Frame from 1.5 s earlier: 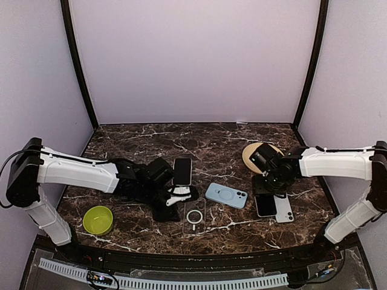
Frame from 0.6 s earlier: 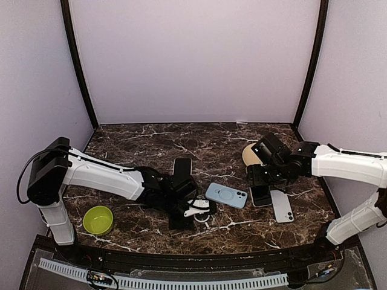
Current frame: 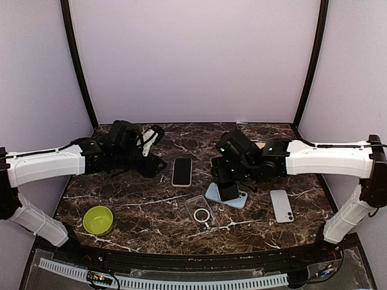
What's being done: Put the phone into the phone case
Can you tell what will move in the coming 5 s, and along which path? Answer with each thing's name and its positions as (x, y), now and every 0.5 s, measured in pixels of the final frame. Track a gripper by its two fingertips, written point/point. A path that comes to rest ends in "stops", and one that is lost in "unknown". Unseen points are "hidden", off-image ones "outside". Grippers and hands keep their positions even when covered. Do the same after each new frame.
black-screen phone: (227, 184) (219, 195) (211, 205) (203, 215) (204, 217) (205, 216) (205, 216) (204, 216) (204, 216) (204, 216) (203, 210)
robot's left gripper: (154, 158)/(165, 165) (140, 152)/(154, 157) (141, 152)/(154, 157) (141, 152)/(154, 157) (141, 153)/(155, 158) (142, 154)/(155, 159) (143, 154)/(156, 160) (143, 155)/(157, 161) stops
robot's right gripper: (213, 171)/(231, 169) (178, 202)/(196, 195) (187, 207)/(204, 199) (190, 208)/(207, 202) (192, 211)/(209, 205) (190, 212)/(215, 203) (209, 215)/(218, 212) (212, 221)/(217, 219) (196, 221)/(220, 209) (195, 226)/(216, 217) (196, 220)/(214, 212)

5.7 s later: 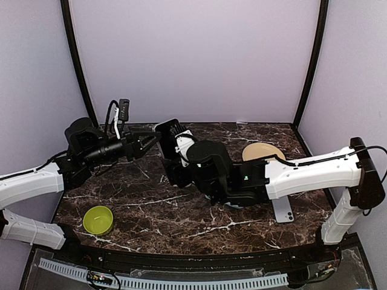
black-screen phone: (172, 144) (171, 143) (172, 159) (173, 166) (173, 170) (173, 165) (173, 163) (168, 159) (166, 157) stops
clear phone case: (172, 144) (171, 143) (172, 159) (173, 166) (173, 169) (173, 165) (173, 163) (168, 159) (166, 157) stops
robot's left gripper: (157, 132)/(161, 135) (163, 138)/(164, 138) (164, 149)/(164, 151) (164, 160)/(164, 163) (164, 161)/(164, 164) (168, 160)/(166, 170) (170, 166)/(169, 169) (164, 159)/(164, 161) stops
robot's right gripper: (163, 160)/(185, 149) (163, 161)/(185, 148) (174, 162)/(193, 139) (171, 167)/(175, 154) (173, 162)/(173, 159) (173, 157)/(173, 154) (173, 158)/(174, 149) (179, 174)/(181, 167) (177, 174)/(177, 173) (178, 175)/(178, 174) (176, 153)/(177, 143)

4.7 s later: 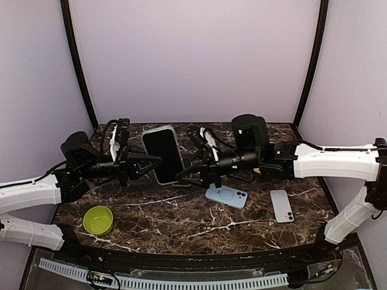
black-screen phone: (164, 155) (166, 158) (180, 153) (193, 150) (202, 162) (201, 165) (202, 168) stops
clear phone case: (164, 155) (166, 158) (180, 153) (193, 150) (202, 162) (201, 165) (202, 168) stops
robot's left gripper: (161, 157)/(161, 159) (163, 159)/(162, 162) (164, 160)/(163, 163) (154, 134)/(166, 144) (145, 140)/(161, 148) (144, 142)/(161, 149) (144, 142)/(160, 149) (144, 142)/(161, 150) (145, 143)/(162, 151) stops
robot's right gripper: (177, 178)/(179, 169) (172, 146)/(173, 139) (171, 147)/(172, 145) (198, 132)/(200, 132) (204, 151)/(206, 152) (205, 153)/(207, 154) (207, 157)/(212, 159) (212, 159)/(226, 161) (212, 190)/(229, 178) (222, 205)/(236, 190) (225, 205)/(236, 192)

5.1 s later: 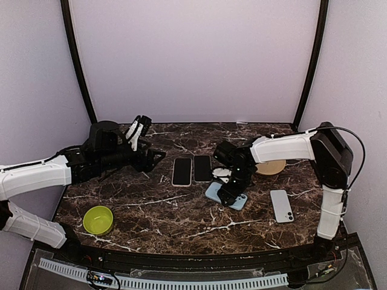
light blue phone case: (226, 196) (194, 196) (187, 199) (183, 180) (177, 157) (170, 135) (188, 146) (201, 181) (212, 212) stops
robot's left gripper: (151, 145)/(165, 155) (170, 187)/(171, 211) (171, 198)/(171, 203) (170, 177)/(171, 180) (155, 137)/(156, 139) (160, 143)/(161, 145) (138, 132)/(156, 140) (134, 141)/(154, 148) stops
robot's right gripper: (224, 205)/(235, 193) (192, 205)/(202, 196) (179, 211)/(188, 201) (181, 185)/(194, 170) (169, 159)/(177, 144) (173, 133)/(173, 133) (194, 155)/(195, 155) (210, 205)/(211, 205) (216, 205)/(228, 204) (260, 196)/(284, 195) (269, 201)/(292, 203)

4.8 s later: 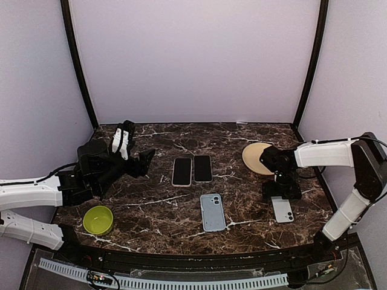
white-backed phone: (282, 206) (280, 206) (267, 209) (256, 214) (237, 225) (234, 227) (235, 217) (232, 159) (224, 132) (222, 126) (222, 141)
robot's left gripper: (134, 142)/(154, 150) (133, 139)/(153, 147) (138, 140)/(157, 149) (201, 194)/(199, 216) (223, 210)/(215, 228) (224, 217)/(220, 225) (224, 211)/(223, 214) (221, 162)/(223, 164) (212, 139)/(214, 140) (211, 140)/(213, 141) (190, 141)/(208, 150)
robot's right gripper: (268, 201)/(291, 200) (269, 202)/(288, 204) (255, 206)/(272, 205) (243, 211)/(259, 209) (226, 223)/(239, 220) (223, 225)/(235, 222) (226, 215)/(240, 209) (238, 125)/(258, 128) (209, 133)/(230, 133) (206, 126)/(221, 126) (207, 141)/(226, 141)

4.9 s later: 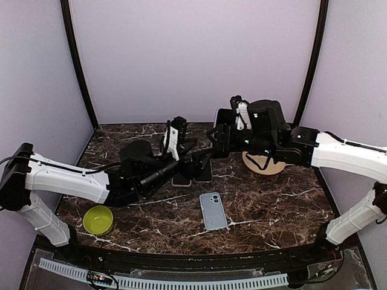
white-backed phone: (223, 134) (211, 196) (208, 200) (210, 206) (213, 210) (213, 211) (215, 211) stops
robot's left gripper: (196, 140)/(213, 149) (146, 149)/(165, 155) (144, 151)/(164, 157) (144, 151)/(164, 157) (144, 151)/(164, 157) (143, 150)/(163, 156) (144, 150)/(163, 156) (168, 168)/(178, 175) (190, 199)/(193, 203) (200, 199)/(202, 203) (197, 196)/(202, 205)
robot's right gripper: (208, 135)/(226, 135) (198, 195)/(217, 191) (197, 197)/(216, 194) (197, 205)/(216, 201) (202, 212)/(220, 207) (202, 212)/(221, 209) (203, 215)/(225, 210) (209, 201)/(228, 198) (231, 199)/(232, 199) (226, 200)/(226, 200) (230, 191)/(236, 190)

